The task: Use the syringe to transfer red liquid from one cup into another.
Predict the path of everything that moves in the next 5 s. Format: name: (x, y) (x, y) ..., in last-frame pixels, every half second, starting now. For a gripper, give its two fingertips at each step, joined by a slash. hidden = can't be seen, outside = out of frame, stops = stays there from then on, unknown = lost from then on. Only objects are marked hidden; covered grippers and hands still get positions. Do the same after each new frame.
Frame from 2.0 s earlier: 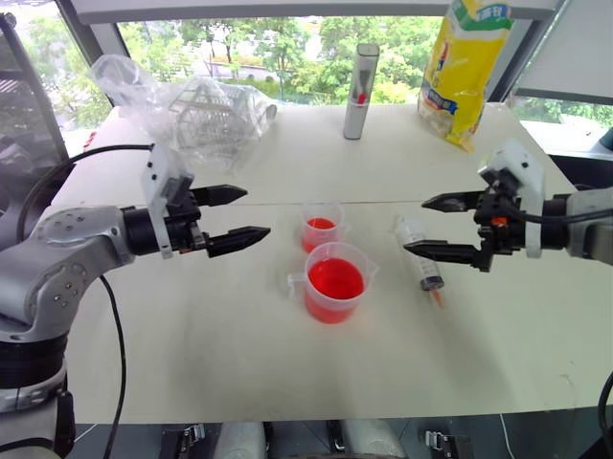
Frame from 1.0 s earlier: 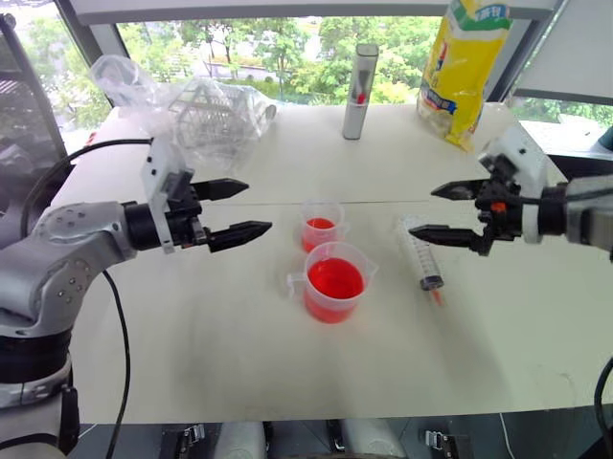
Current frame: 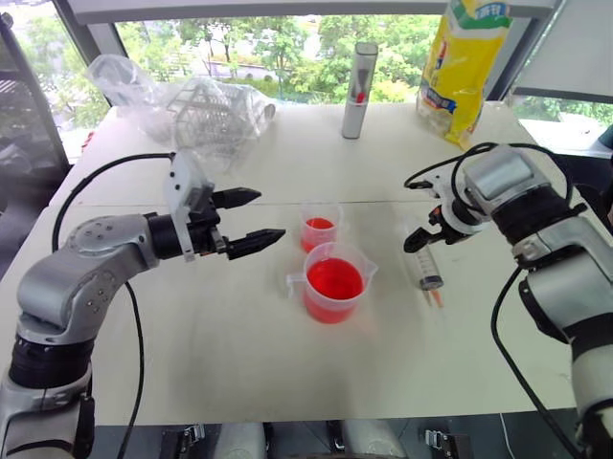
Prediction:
clear plastic syringe: (420, 256) (420, 256) (420, 256) (408, 107) (367, 178) (328, 239) (328, 245) (331, 244) (333, 242) (337, 234) (338, 234)
left gripper: (262, 194)/(285, 231) (261, 193)/(285, 230) (260, 195)/(284, 232) (265, 157)/(290, 197) (292, 118)/(309, 164) (316, 136)/(326, 187) (326, 163)/(333, 214) (333, 191)/(337, 207) (337, 195)/(339, 203) (341, 182)/(343, 190) (342, 177)/(344, 185)
right gripper: (445, 239)/(405, 250) (436, 244)/(395, 253) (428, 241)/(403, 251) (413, 95)/(388, 111) (374, 171)/(343, 192) (332, 229)/(311, 251) (330, 235)/(311, 257) (334, 235)/(316, 257) (336, 234)/(319, 256) (341, 228)/(322, 249) (342, 231)/(323, 252)

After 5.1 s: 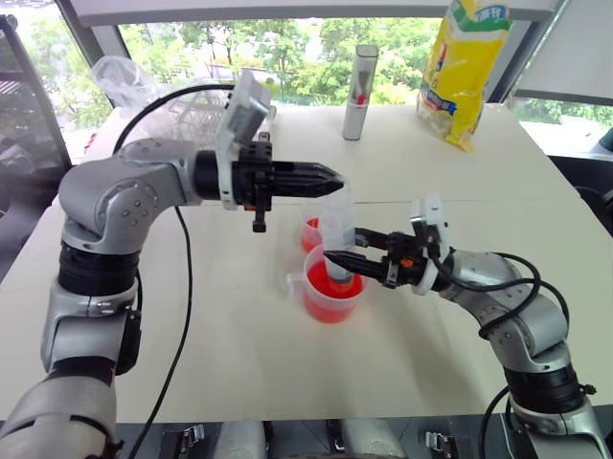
clear plastic syringe: (338, 234) (337, 232) (322, 252) (328, 235) (329, 211) (324, 184) (319, 158) (316, 158) (314, 160) (314, 165) (315, 170)
left gripper: (342, 177)/(344, 185) (340, 174)/(342, 181) (331, 143)/(338, 166) (297, 121)/(316, 161) (278, 110)/(300, 145) (272, 112)/(296, 146) (267, 115)/(292, 148) (311, 89)/(336, 116) (320, 96)/(335, 112) (322, 103)/(336, 120) (322, 112)/(336, 128)
right gripper: (342, 232)/(323, 252) (341, 232)/(322, 252) (327, 252)/(309, 276) (333, 235)/(313, 259) (334, 211)/(314, 232) (328, 184)/(309, 203) (322, 157)/(305, 174) (320, 156)/(302, 174) (318, 158)/(301, 176) (318, 162)/(301, 180) (319, 164)/(301, 182)

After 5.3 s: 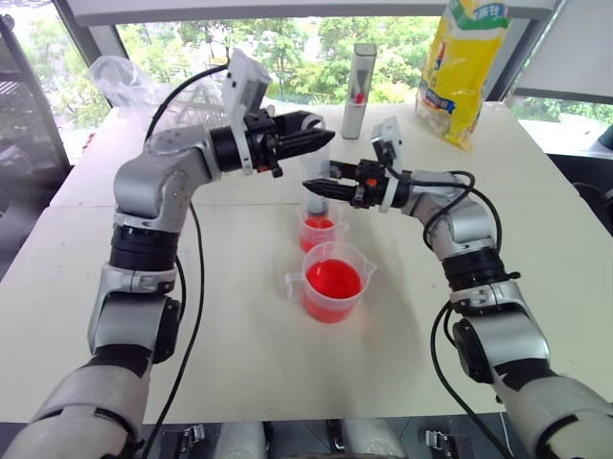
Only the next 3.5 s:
clear plastic syringe: (316, 172) (318, 172) (317, 172) (320, 156) (322, 148) (386, 153) (415, 225) (424, 261)
left gripper: (323, 118)/(335, 133) (323, 120)/(336, 137) (322, 120)/(335, 136) (319, 113)/(343, 143) (274, 114)/(301, 143) (265, 155)/(289, 185) (268, 172)/(293, 203) (270, 175)/(295, 206)
right gripper: (319, 165)/(302, 184) (320, 164)/(303, 181) (320, 163)/(303, 180) (324, 147)/(307, 165) (325, 140)/(307, 157) (393, 140)/(369, 153) (420, 206)/(396, 220) (429, 240)/(403, 254)

